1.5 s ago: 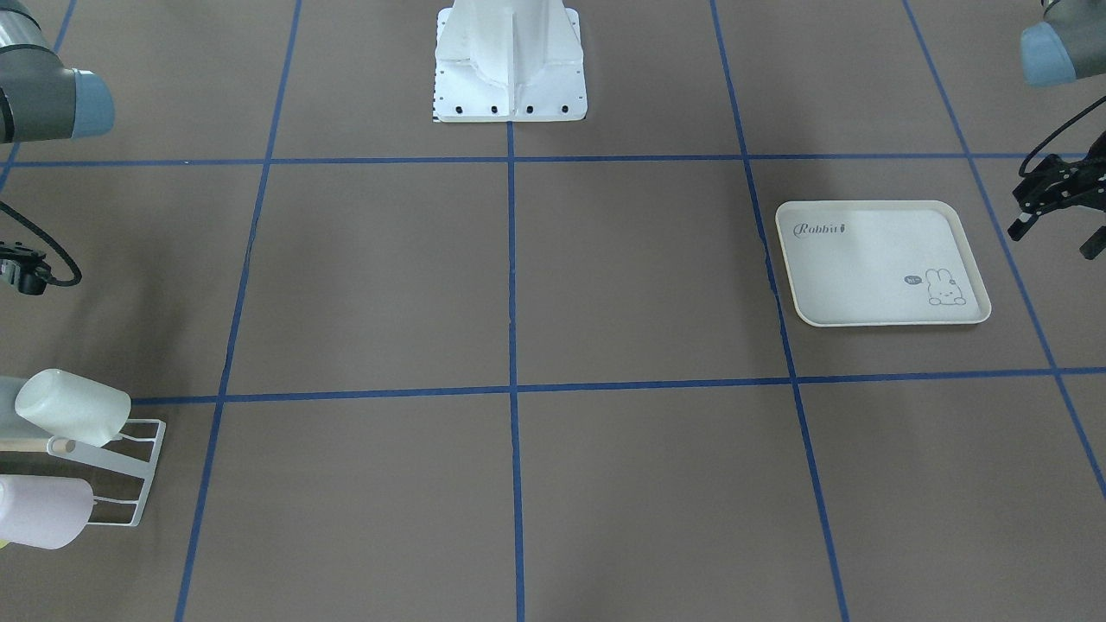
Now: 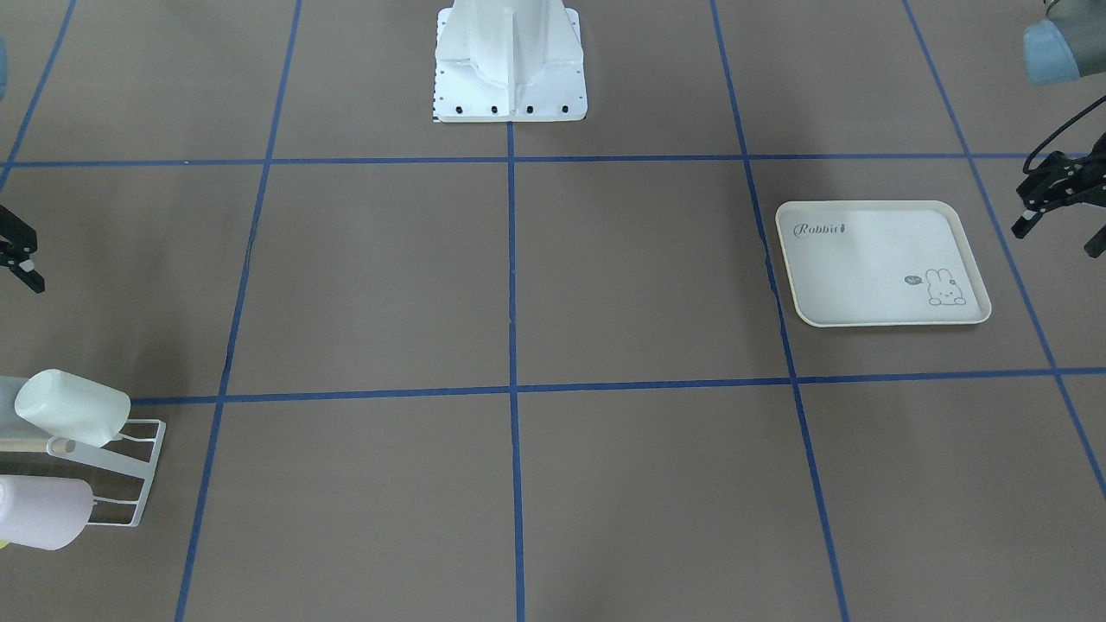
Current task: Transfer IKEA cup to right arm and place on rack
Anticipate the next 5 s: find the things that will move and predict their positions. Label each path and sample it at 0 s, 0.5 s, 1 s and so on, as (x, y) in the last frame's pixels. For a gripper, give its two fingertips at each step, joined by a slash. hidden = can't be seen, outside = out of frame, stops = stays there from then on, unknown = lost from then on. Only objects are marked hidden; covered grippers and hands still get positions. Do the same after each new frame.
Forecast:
robot's left gripper: (1088, 253)/(1019, 236) (1088, 253)/(1020, 236) outside/(1046, 229) outside outside outside outside outside stops
robot's right gripper: (45, 289)/outside outside outside outside outside outside outside outside outside outside outside

